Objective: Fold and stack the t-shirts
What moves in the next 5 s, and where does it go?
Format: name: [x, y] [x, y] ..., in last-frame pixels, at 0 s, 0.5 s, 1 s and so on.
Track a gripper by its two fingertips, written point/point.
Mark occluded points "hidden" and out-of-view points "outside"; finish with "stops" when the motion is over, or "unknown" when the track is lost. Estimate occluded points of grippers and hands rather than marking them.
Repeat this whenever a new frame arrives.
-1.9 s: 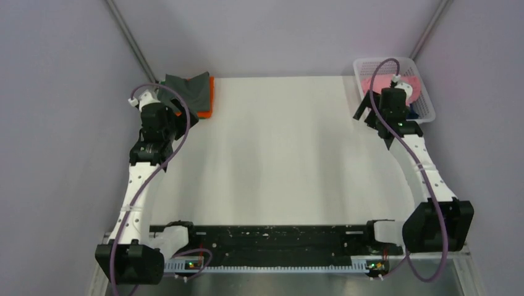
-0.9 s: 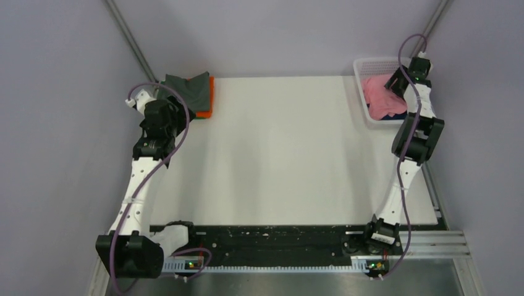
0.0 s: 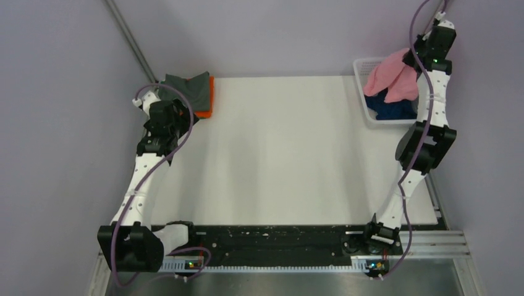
pink t-shirt: [393, 78] [365, 53] [278, 84] [278, 148] [278, 148] [280, 147] [280, 146] [277, 144] [267, 99] [262, 98] [253, 131]
robot's left gripper: [175, 130]/[193, 114] [176, 126]/[195, 111] [181, 126]/[200, 112] [202, 144]/[219, 132] [224, 153]/[242, 146] [241, 143]/[242, 143] [238, 144]/[238, 144] [235, 138]/[235, 138] [205, 74]/[205, 74] [178, 60]/[178, 60] [203, 50]/[210, 47]
robot's right gripper: [404, 57]/[404, 57] [365, 22]/[365, 22] [307, 72]/[314, 69] [325, 126]/[347, 126] [321, 154]/[337, 156] [317, 143]/[331, 145] [315, 131]/[326, 132] [315, 137]/[315, 137] [343, 74]/[343, 74] [380, 55]/[381, 55] [347, 103]/[357, 104]

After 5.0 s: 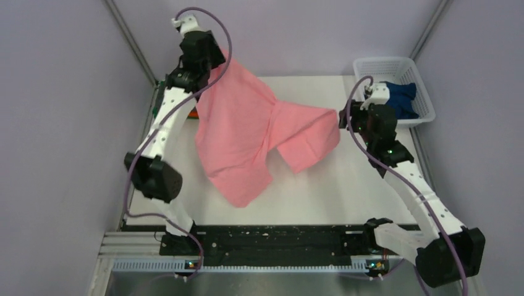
pink t-shirt: [252, 133] [250, 148] [250, 150] [250, 150] [251, 146] [257, 139] [257, 137] [256, 137] [253, 132] [227, 102] [247, 112]
robot's left gripper: [204, 58]/[218, 52] [208, 116]/[229, 109] [228, 201]/[251, 200] [232, 214]/[244, 213] [229, 183]/[229, 183] [203, 135]/[203, 135] [196, 123]/[196, 123] [195, 119]/[195, 119] [184, 99]/[184, 99] [128, 44]/[128, 44] [138, 10]/[138, 10]
robot's right gripper: [342, 111]/[358, 111] [322, 119]/[345, 119] [308, 126]/[329, 124] [317, 130]/[338, 129] [324, 141]/[338, 143] [318, 155]/[328, 157] [314, 150]/[324, 151] [305, 157]/[312, 156] [318, 133]/[319, 133] [356, 65]/[357, 65] [384, 61]/[384, 61]

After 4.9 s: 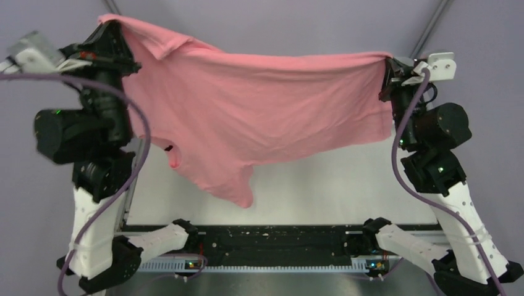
pink t-shirt: [242, 109] [286, 136] [301, 136] [302, 134] [285, 134] [280, 134] [280, 133] [280, 133] [280, 133] [280, 133] [282, 128]
robot's left gripper: [117, 16]/[117, 16] [212, 80]/[233, 76] [222, 100]/[243, 96] [264, 140]/[283, 137] [230, 131]/[249, 125] [224, 139]/[245, 134] [223, 200]/[241, 197] [228, 202]/[238, 200] [235, 200]/[235, 200] [236, 193]/[236, 193] [234, 163]/[234, 163]
robot's right gripper: [388, 57]/[389, 57] [352, 112]/[370, 114] [339, 115]/[363, 118] [323, 135]/[345, 137] [290, 145]/[310, 141] [319, 130]/[341, 133] [337, 139]/[359, 148] [337, 140]/[358, 149] [352, 150]/[374, 161] [354, 167]/[365, 172] [357, 162]/[357, 163]

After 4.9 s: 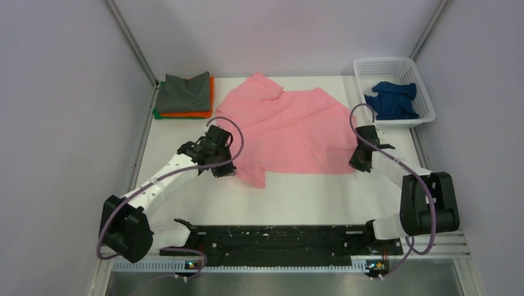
pink t-shirt: [282, 131] [280, 106] [268, 116] [271, 140] [272, 156] [273, 160] [274, 161] [274, 166] stops
robot's left gripper: [233, 173]/[233, 173] [212, 85]/[212, 85] [147, 34]/[147, 34] [141, 22]/[141, 22] [216, 84]/[216, 84] [228, 94]/[228, 94] [224, 106]/[224, 106] [219, 132]/[219, 132] [217, 163]/[221, 161] [212, 160]/[232, 149] [216, 158]/[229, 150]
robot's right gripper: [356, 166]/[357, 167] [368, 103]/[369, 103] [406, 62]/[406, 62] [413, 68]/[413, 68] [349, 122]/[350, 122] [342, 113]/[342, 113] [347, 113]/[348, 113] [352, 116]/[352, 116] [351, 120]/[353, 120] [339, 121]/[360, 124] [340, 125]/[360, 129]

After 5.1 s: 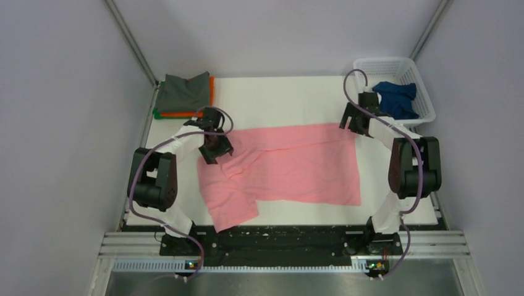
robot's left gripper: [217, 162]/[230, 155] [225, 176]/[238, 169] [235, 170]/[235, 170] [234, 160]/[234, 160] [231, 157]/[231, 157] [230, 153]/[230, 153] [229, 149]/[229, 149] [226, 140]/[226, 140] [226, 140]/[226, 140] [226, 140]/[226, 140] [222, 134]/[222, 134]
robot's right gripper: [345, 127]/[364, 132] [351, 133]/[365, 139] [353, 133]/[360, 136] [353, 133]/[357, 135] [353, 134]/[357, 136] [350, 133]/[354, 135] [355, 134]/[355, 134] [354, 131]/[357, 132] [353, 133]/[359, 136] [356, 133]/[357, 134] [357, 131]/[357, 131]

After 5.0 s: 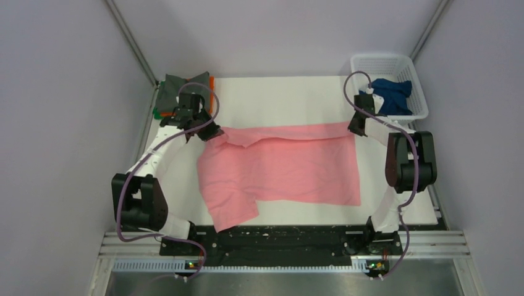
pink t-shirt: [275, 168] [274, 169] [274, 171] [274, 171] [274, 163] [273, 158] [273, 155] stops
robot's left gripper: [222, 132]/[222, 132] [216, 130]/[216, 130] [203, 166]/[214, 159] [215, 144]/[233, 132] [221, 132]/[237, 121] [219, 125]/[235, 114] [207, 161]/[227, 149] [210, 210]/[225, 201] [215, 212]/[222, 207] [219, 201]/[219, 201] [220, 190]/[220, 190]
robot's right gripper: [357, 130]/[357, 131] [359, 130]/[359, 130] [346, 148]/[362, 154] [321, 132]/[341, 138] [324, 122]/[344, 129] [325, 118]/[345, 123] [316, 126]/[338, 129] [327, 156]/[350, 162] [337, 168]/[360, 177] [341, 175]/[364, 185] [341, 188]/[355, 196]

